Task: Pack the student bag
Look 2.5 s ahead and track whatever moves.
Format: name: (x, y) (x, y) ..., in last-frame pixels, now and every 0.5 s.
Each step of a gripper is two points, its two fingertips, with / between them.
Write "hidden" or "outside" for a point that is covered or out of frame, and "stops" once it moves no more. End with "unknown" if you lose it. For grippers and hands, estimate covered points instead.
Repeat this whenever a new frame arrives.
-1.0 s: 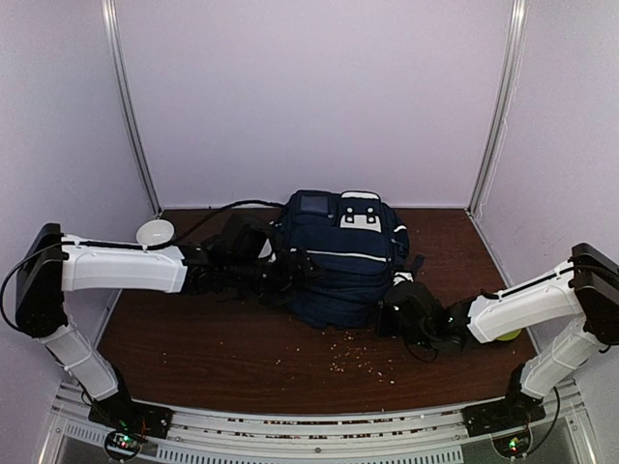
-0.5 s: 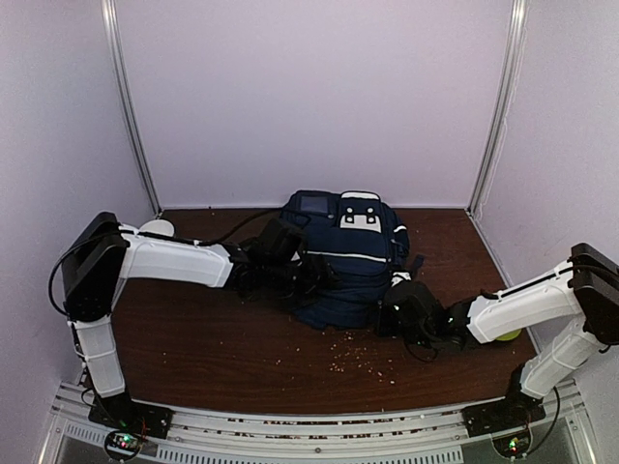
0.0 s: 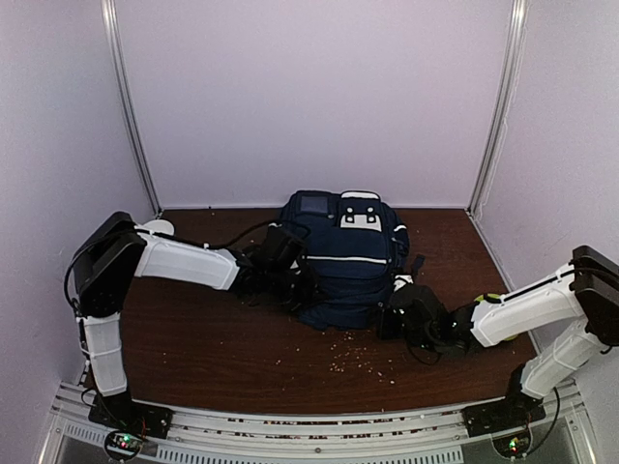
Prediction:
navy blue backpack: (342, 259) (338, 266) (335, 272) stops
left gripper: (317, 293)/(309, 302) (295, 297)/(288, 304) (277, 300)/(272, 306) (278, 300)/(274, 307) (274, 287)/(267, 300) (218, 230)/(208, 255)
right gripper: (375, 310)/(375, 324) (381, 311)/(382, 323) (388, 310)/(389, 320) (395, 302)/(395, 313) (401, 294)/(401, 306) (441, 257)/(445, 288)

